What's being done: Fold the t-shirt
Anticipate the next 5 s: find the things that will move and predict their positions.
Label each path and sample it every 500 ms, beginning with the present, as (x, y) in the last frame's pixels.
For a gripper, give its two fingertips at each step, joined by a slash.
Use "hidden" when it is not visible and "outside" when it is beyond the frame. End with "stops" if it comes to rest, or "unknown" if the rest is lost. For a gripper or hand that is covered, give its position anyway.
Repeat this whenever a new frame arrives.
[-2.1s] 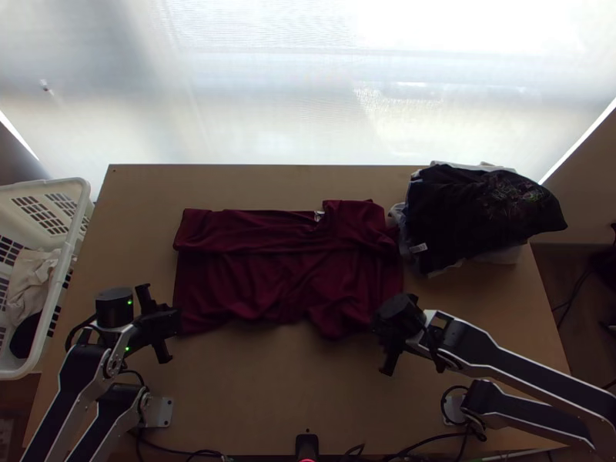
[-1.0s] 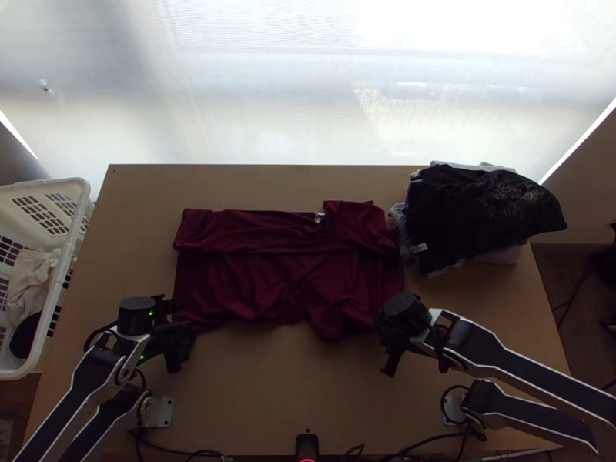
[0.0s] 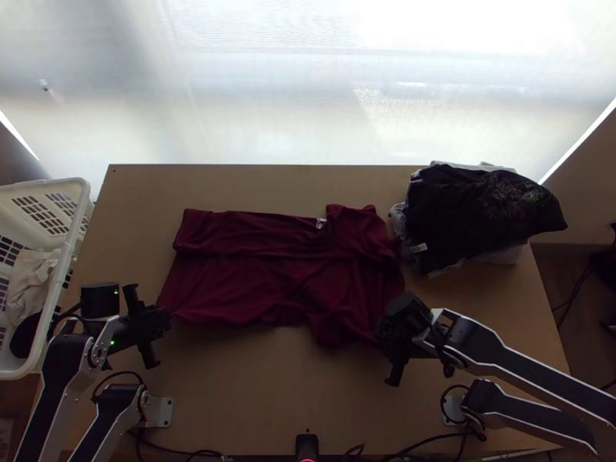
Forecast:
maroon t-shirt: (291, 272) (293, 281) (294, 286) (295, 284) (299, 274) (300, 270) (298, 266) stops
robot's left gripper: (172, 318)/(172, 318) (164, 324)/(164, 324) (152, 316)/(152, 316) (166, 286)/(166, 286) (167, 261)/(167, 261) (167, 257)/(167, 257) (182, 255)/(182, 255) (162, 234)/(176, 257) (132, 226)/(152, 251) (146, 266)/(163, 273) (153, 267)/(167, 262)
robot's right gripper: (376, 347)/(376, 347) (385, 364)/(385, 363) (390, 366)/(390, 365) (389, 317)/(389, 317) (401, 286)/(401, 285) (402, 270)/(403, 269) (386, 259)/(386, 258) (383, 262)/(403, 244) (389, 253)/(414, 233) (380, 265)/(406, 243) (370, 278)/(394, 253)

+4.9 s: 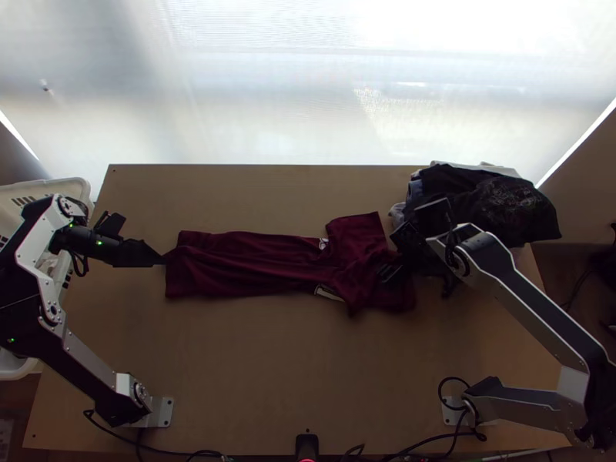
black printed t-shirt: (476, 220) (472, 227) (470, 229) (470, 230) (470, 231) (470, 231) (467, 234) (466, 238) stops
robot's left gripper: (152, 267)/(166, 263) (159, 272)/(172, 266) (158, 276)/(171, 269) (164, 275)/(175, 266) (173, 274)/(183, 264) (193, 273)/(203, 263) (204, 272)/(207, 269) (206, 268)/(206, 268) (196, 266)/(196, 265) (192, 266)/(192, 265) (178, 267)/(178, 266)
robot's right gripper: (372, 275)/(397, 251) (364, 288)/(387, 262) (363, 288)/(385, 261) (362, 287)/(385, 260) (362, 288)/(385, 261) (362, 287)/(384, 260) (358, 278)/(379, 251) (347, 277)/(367, 251) (353, 251)/(354, 250) (347, 273)/(347, 273) (338, 281)/(338, 281)

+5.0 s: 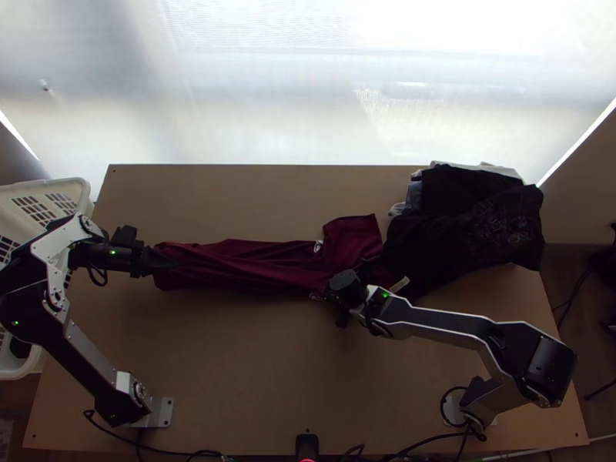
maroon t-shirt: (288, 267) (273, 271) (266, 273) (286, 274) (309, 274) (323, 275) stops
robot's left gripper: (178, 267)/(178, 266) (158, 271)/(158, 270) (147, 272)/(147, 271) (192, 263)/(192, 263) (278, 265)/(278, 265) (347, 282)/(347, 283) (365, 281)/(379, 291) (335, 275)/(350, 282) (284, 246)/(297, 260) (279, 238)/(294, 266) (291, 264)/(298, 275)
robot's right gripper: (338, 281)/(338, 281) (329, 287)/(329, 287) (320, 291)/(320, 291) (325, 281)/(325, 281) (368, 252)/(368, 252) (423, 246)/(423, 246) (434, 253)/(434, 253) (433, 253)/(433, 253) (388, 253)/(388, 253) (337, 260)/(337, 260) (328, 278)/(328, 278)

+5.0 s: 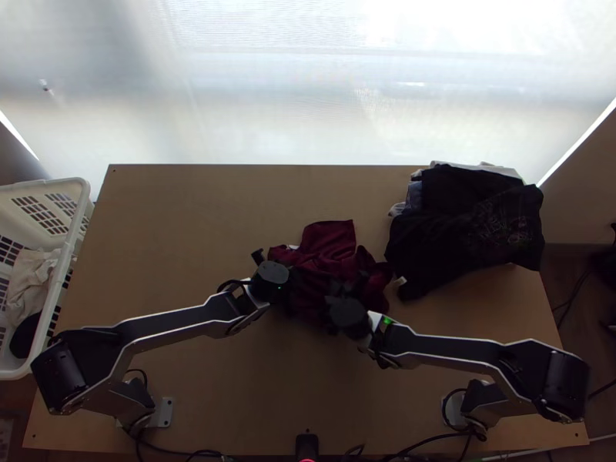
maroon t-shirt: (327, 275) (329, 275) (328, 275) (328, 275) (328, 275) (328, 275) (328, 275) (329, 275) (332, 274) (311, 250) (327, 187)
robot's left gripper: (291, 264)/(298, 275) (284, 273)/(284, 273) (275, 261)/(284, 275) (224, 233)/(248, 258) (181, 239)/(210, 261) (165, 243)/(196, 263) (147, 246)/(180, 263) (137, 249)/(170, 266) (125, 249)/(159, 265) (112, 243)/(147, 258) (100, 237)/(138, 252)
robot's right gripper: (328, 278)/(328, 278) (375, 281)/(375, 281) (388, 263)/(391, 260) (342, 296)/(355, 267) (311, 312)/(320, 277) (281, 326)/(289, 291) (270, 314)/(277, 282) (273, 295)/(278, 268) (285, 270)/(286, 266) (270, 219)/(272, 216) (340, 121)/(344, 119)

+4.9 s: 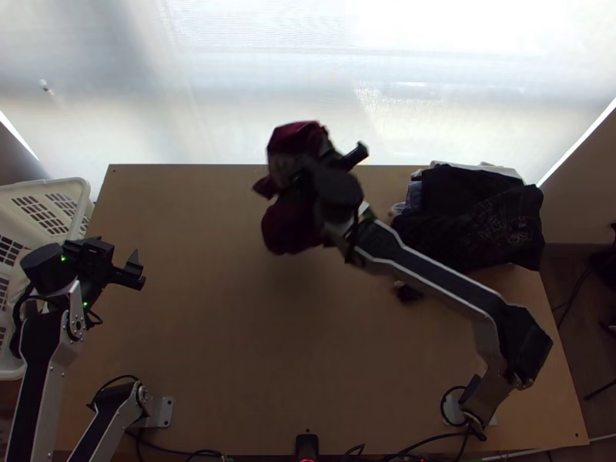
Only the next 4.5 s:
maroon t-shirt: (298, 191) (441, 171) (470, 215) (476, 217) stops
robot's left gripper: (102, 238)/(140, 252) (105, 232)/(143, 248) (120, 227)/(157, 244) (118, 219)/(157, 237) (105, 239)/(151, 253) (147, 273)/(185, 288) (164, 284)/(197, 301) stops
robot's right gripper: (317, 134)/(320, 132) (488, 129)/(493, 128) (531, 220)/(568, 219) (565, 195)/outside (514, 224)/(572, 224) (471, 274)/(518, 273) (442, 287)/(483, 277) stops

